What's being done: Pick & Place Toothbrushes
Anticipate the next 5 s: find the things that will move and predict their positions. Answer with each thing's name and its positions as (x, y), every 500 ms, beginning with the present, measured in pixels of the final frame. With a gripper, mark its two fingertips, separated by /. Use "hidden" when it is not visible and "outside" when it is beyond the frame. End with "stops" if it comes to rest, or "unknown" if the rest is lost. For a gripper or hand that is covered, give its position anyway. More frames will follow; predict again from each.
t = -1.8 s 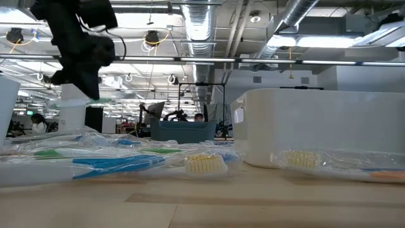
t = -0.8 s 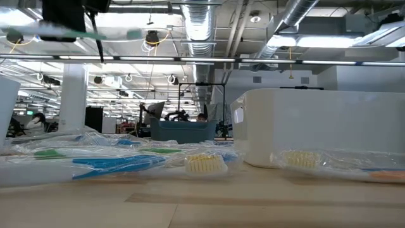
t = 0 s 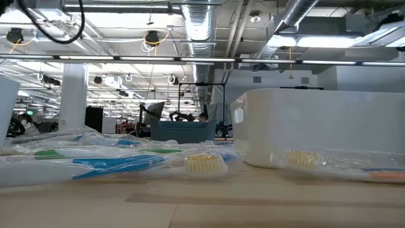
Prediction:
green wrapped toothbrush: (16, 16) (9, 34) (3, 52) hidden hidden hidden hidden hidden hidden hidden hidden
white plastic bin: (7, 109) (7, 109) (7, 109) (6, 106) (4, 103) (3, 101) (3, 101) (3, 101) (3, 101) (3, 101) hidden

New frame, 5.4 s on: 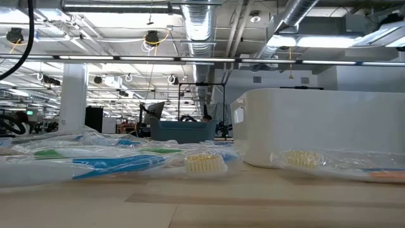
robot's left gripper: outside outside outside outside outside outside (181, 5)/(181, 5) (216, 30)/(216, 30) (214, 42)/(214, 42) stops
robot's right gripper: outside outside outside outside outside outside outside outside outside outside/(286, 1) outside

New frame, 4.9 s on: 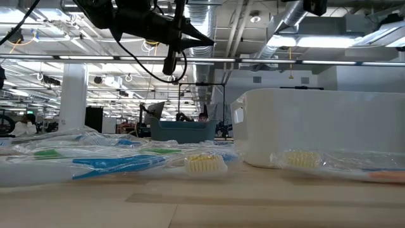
orange wrapped toothbrush: (92, 139) (92, 139) (92, 139) (92, 139) (92, 139) (92, 139) (92, 139) (95, 135) (103, 126) (111, 116) (115, 110)
blue wrapped toothbrush: (60, 137) (60, 137) (60, 137) (60, 137) (60, 137) (60, 137) (60, 137) (61, 135) (63, 129) (65, 124) (70, 124)
robot's left gripper: (214, 42)/(214, 42) (214, 38)/(214, 38) (188, 67)/(188, 67) (142, 110)/(142, 110) (120, 111)/(121, 110) (122, 119)/(127, 113) (123, 125)/(129, 120) (114, 148)/(120, 146) (114, 150)/(115, 149) (136, 111)/(137, 111) (189, 73)/(190, 72)

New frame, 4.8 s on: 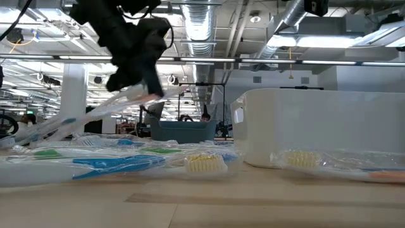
orange wrapped toothbrush: (115, 110) hidden hidden hidden hidden hidden hidden hidden hidden (258, 9) (352, 9)
blue wrapped toothbrush: (66, 120) (77, 130) (87, 139) stops
robot's left gripper: (163, 96)/(164, 95) (206, 50)/(206, 49) outside outside outside outside outside outside outside outside outside
robot's right gripper: outside outside outside outside outside outside/(227, 2) outside/(218, 5) outside/(209, 4) outside outside (313, 5)/(313, 6)

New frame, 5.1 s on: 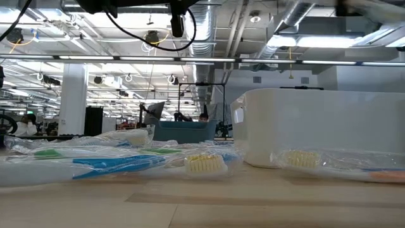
orange wrapped toothbrush: (376, 10) (379, 10) (386, 33) hidden (329, 92) (327, 92) (326, 92) hidden hidden hidden hidden
robot's left gripper: outside outside outside outside outside outside outside outside (188, 2)/outside (113, 49)/(109, 40) (90, 97)/(85, 93)
robot's right gripper: (339, 11)/(339, 12) outside outside outside outside outside outside outside (370, 4)/(362, 31) outside outside

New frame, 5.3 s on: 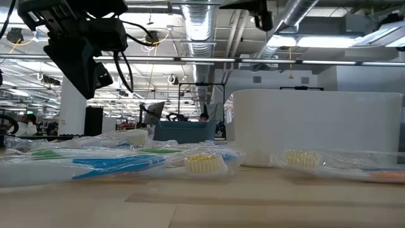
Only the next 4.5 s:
robot's left gripper: (90, 98)/(86, 93) (94, 100)/(91, 96) (95, 100)/(91, 96) (96, 99)/(93, 95) (80, 121)/(77, 118) (43, 126)/(37, 123) (45, 134)/(40, 132) (30, 140)/(31, 138) (21, 140)/(22, 138) outside
robot's right gripper: outside/(220, 6) outside/(206, 2) outside stops

